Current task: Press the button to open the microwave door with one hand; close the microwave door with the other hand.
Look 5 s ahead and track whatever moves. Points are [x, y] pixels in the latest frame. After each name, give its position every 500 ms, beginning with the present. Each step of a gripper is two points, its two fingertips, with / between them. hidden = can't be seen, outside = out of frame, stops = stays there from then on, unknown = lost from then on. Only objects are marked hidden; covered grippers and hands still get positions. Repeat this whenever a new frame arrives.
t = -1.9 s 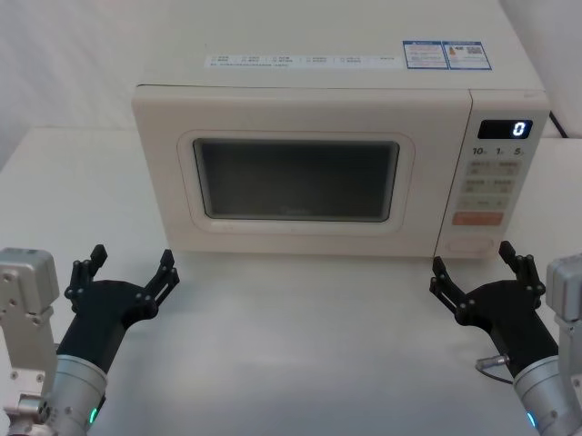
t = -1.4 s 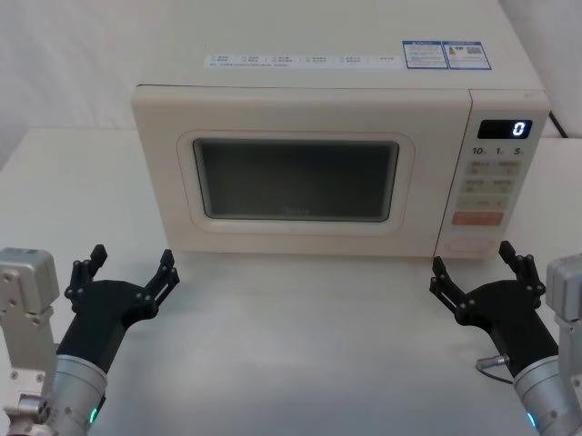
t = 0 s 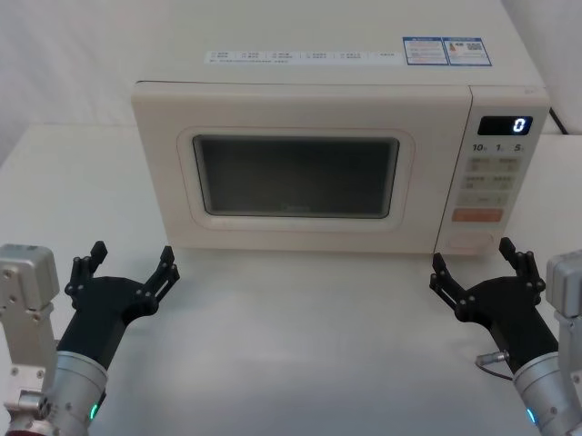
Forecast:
right gripper: [437, 256]/[505, 241] [447, 256]/[496, 244] [456, 255]/[488, 247] [465, 254]/[479, 251] [475, 256]/[484, 254] [475, 258]/[482, 257] [472, 254]/[480, 254] [473, 249]/[480, 249] [474, 244]/[481, 244] [475, 238]/[483, 238] [474, 238]/[481, 238]

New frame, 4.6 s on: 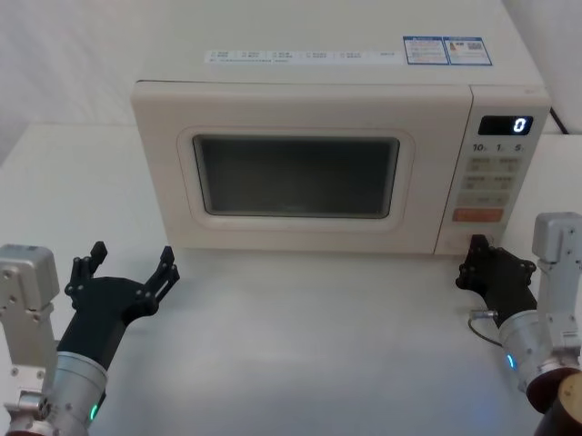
white microwave door with window: [300, 170] [300, 170] [300, 170] [289, 194] [271, 234] [230, 273] [181, 276] stops
right gripper: [476, 237]/[483, 237] [473, 238]/[481, 238] [471, 239]/[479, 239] [467, 238]/[476, 238] [463, 238]/[471, 238] [464, 238]/[473, 238] [479, 247]/[486, 246] [491, 255]/[499, 254] [511, 255]/[522, 254] [517, 253]/[542, 250] [510, 254]/[558, 247]

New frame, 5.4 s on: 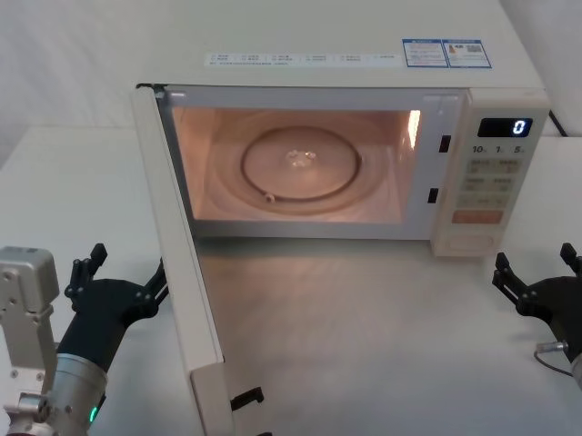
left gripper: [101, 247]/[167, 252] [101, 247]/[167, 252] [101, 247]/[167, 252] [101, 247]/[167, 252] [101, 247]/[167, 252] [110, 247]/[159, 251] [118, 248]/[150, 250] [124, 249]/[144, 251] [127, 251]/[139, 252] [128, 249]/[135, 250] [124, 241]/[132, 243]

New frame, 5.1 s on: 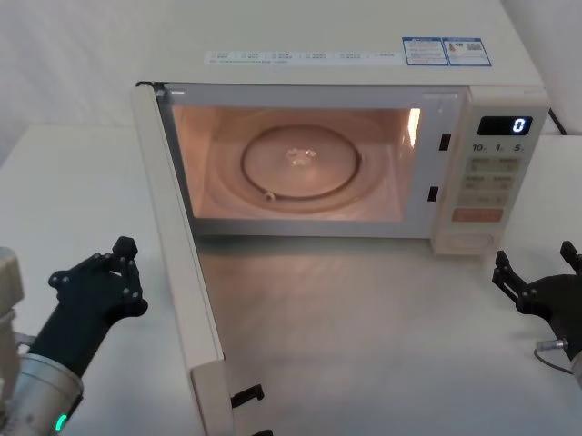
white microwave door with window: [185, 277] [185, 277] [187, 277] [238, 250] [288, 223] [303, 196] [302, 179] [302, 178] [302, 175] stops
left gripper: [124, 240]/[132, 242] [107, 223]/[116, 227] [144, 214]/[152, 219] [204, 188]/[211, 193] [264, 162]/[271, 167] [289, 142]/[296, 145] [305, 130]/[311, 133] [306, 127]/[313, 130] [306, 128]/[313, 130] [306, 129]/[313, 132] [297, 143]/[305, 146]

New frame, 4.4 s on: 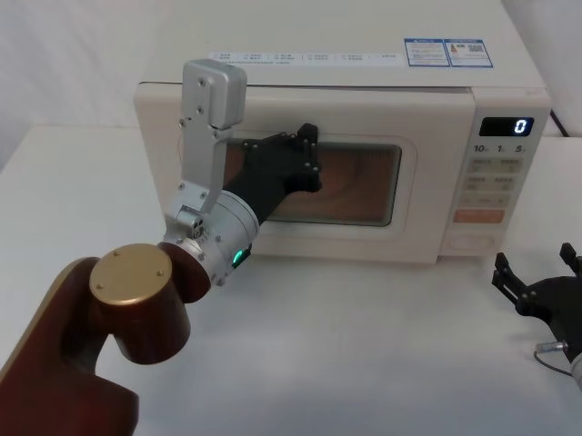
left gripper: [307, 126]/[315, 129] [299, 140]/[306, 143] [290, 154]/[298, 157] [271, 172]/[283, 175] [207, 203]/[242, 209] [143, 234]/[201, 244] [121, 249]/[184, 257] [115, 254]/[179, 263] stops

